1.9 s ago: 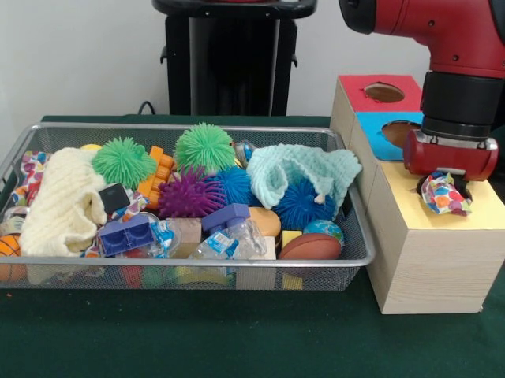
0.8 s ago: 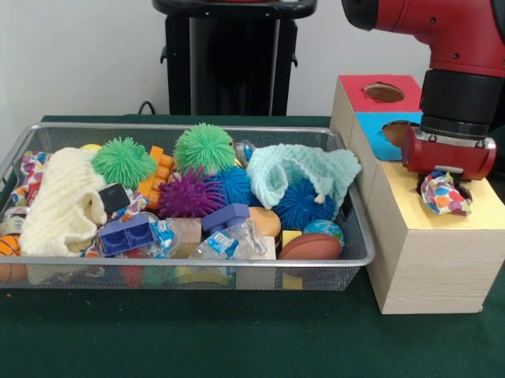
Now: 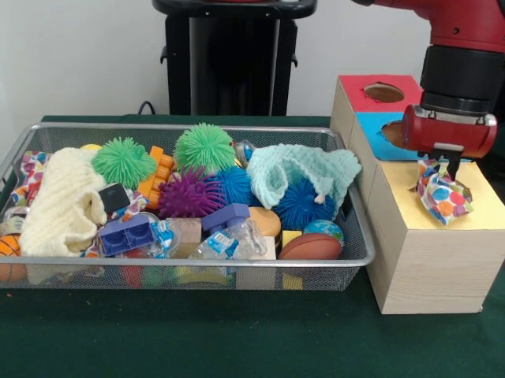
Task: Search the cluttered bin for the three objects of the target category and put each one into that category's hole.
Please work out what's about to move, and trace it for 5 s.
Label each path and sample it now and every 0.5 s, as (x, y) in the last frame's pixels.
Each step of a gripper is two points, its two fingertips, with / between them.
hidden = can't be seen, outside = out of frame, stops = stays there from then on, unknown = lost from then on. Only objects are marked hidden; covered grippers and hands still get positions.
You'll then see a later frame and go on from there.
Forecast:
gripper: (430, 212)/(430, 212) (432, 199)/(432, 199) (432, 198)/(432, 198) (435, 189)/(435, 189) (449, 173)/(435, 172) (465, 165)/(432, 162) (470, 157)/(437, 153) (453, 138)/(453, 138) (444, 133)/(444, 133) (447, 138)/(447, 138) (448, 147)/(448, 147)

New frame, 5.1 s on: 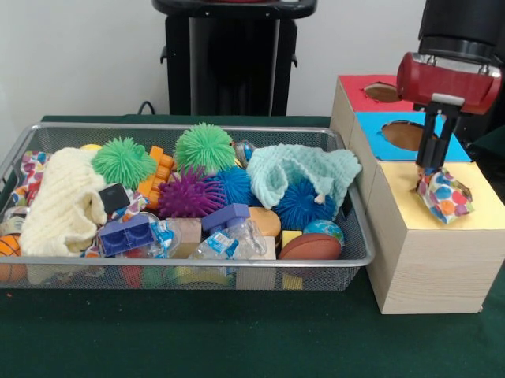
crumpled polka-dot paper: (443, 194) (441, 198) (443, 197) (444, 197) (446, 197) (446, 198) (449, 198) (453, 198) stops
gripper: (424, 166)/(424, 166) (409, 180)/(409, 180) (415, 184)/(415, 184) (416, 184)/(416, 184) (417, 185)/(417, 185) (418, 185)/(418, 185) (425, 187)/(425, 187) (456, 181)/(456, 181) (449, 186)/(449, 186) (436, 220)/(436, 220) (443, 215)/(443, 215)

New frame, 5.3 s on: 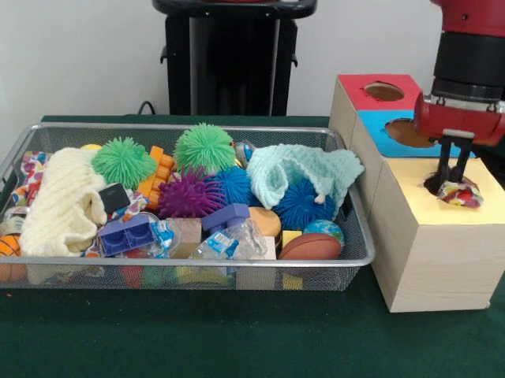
gripper: (442, 194)/(442, 194) (448, 147)/(448, 147) (451, 133)/(451, 133) (409, 122)/(409, 122) (312, 112)/(312, 112) (253, 96)/(253, 96) (216, 93)/(216, 93) (149, 102)/(149, 102) (136, 136)/(136, 136) (163, 162)/(163, 162) (184, 177)/(157, 168)

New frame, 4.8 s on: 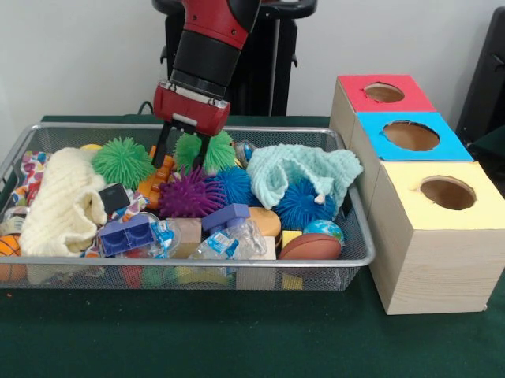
small bottle with black cap: (117, 191) (117, 191) (117, 191) (117, 191) (117, 191) (117, 191) (117, 191) (113, 197) (109, 203) (110, 206) (114, 203)
gripper: (174, 170)/(168, 168) (182, 180)/(155, 170) (170, 177)/(143, 167) (153, 167)/(125, 157) (158, 169)/(129, 160) (168, 177)/(140, 168) (162, 180)/(133, 170) (128, 190)/(99, 180) (112, 213)/(85, 202) (115, 219)/(88, 209) (118, 220)/(91, 209)

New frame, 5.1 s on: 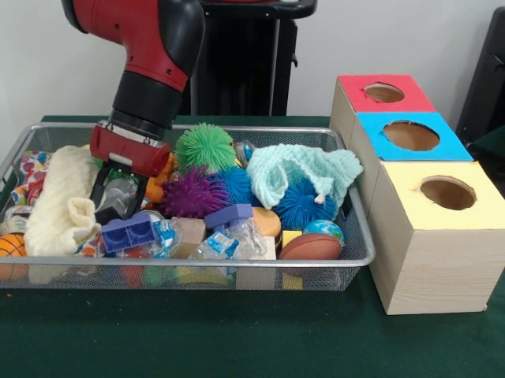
small bottle with black cap: (115, 202) (134, 190) (143, 184) (149, 179) (186, 160) (197, 151) (226, 153) (271, 157) (291, 164) stops
cream knitted cloth: (62, 211) (80, 201) (87, 197) (88, 196) (103, 193) (103, 199) stops
blue toy brick: (128, 232) (139, 216) (143, 209) (145, 212) (137, 225) (132, 226) stops
green spiky ball: (122, 164) (124, 160) (125, 158) (127, 157) (133, 157) stops
purple spiky ball: (195, 195) (207, 191) (213, 190) (213, 190) (204, 194) stops
gripper: (120, 218)/(93, 207) (146, 205)/(121, 196) (140, 197)/(136, 196) (143, 195)/(140, 194) (176, 163)/(173, 162) (195, 151)/(192, 150) (213, 157)/(210, 156) (264, 146)/(261, 145) (323, 140)/(295, 139) (321, 134)/(293, 132) (282, 119)/(252, 113)

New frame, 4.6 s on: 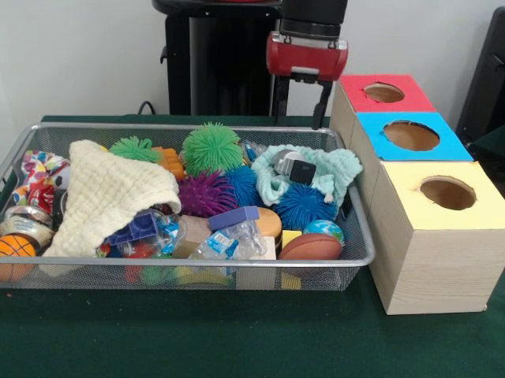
cream knitted cloth: (105, 200) (105, 200) (105, 200) (105, 200) (94, 205) (84, 209) (85, 212) (92, 207) (111, 196) (141, 176) (202, 154)
gripper: (310, 126)/(281, 123) (257, 114)/(226, 106) (211, 126)/(181, 115) (173, 157)/(144, 146) (150, 173)/(122, 162) (127, 196)/(100, 186) (121, 207)/(121, 207) (122, 191)/(122, 191) (136, 133)/(136, 133) (161, 101)/(161, 101) (227, 84)/(227, 84)

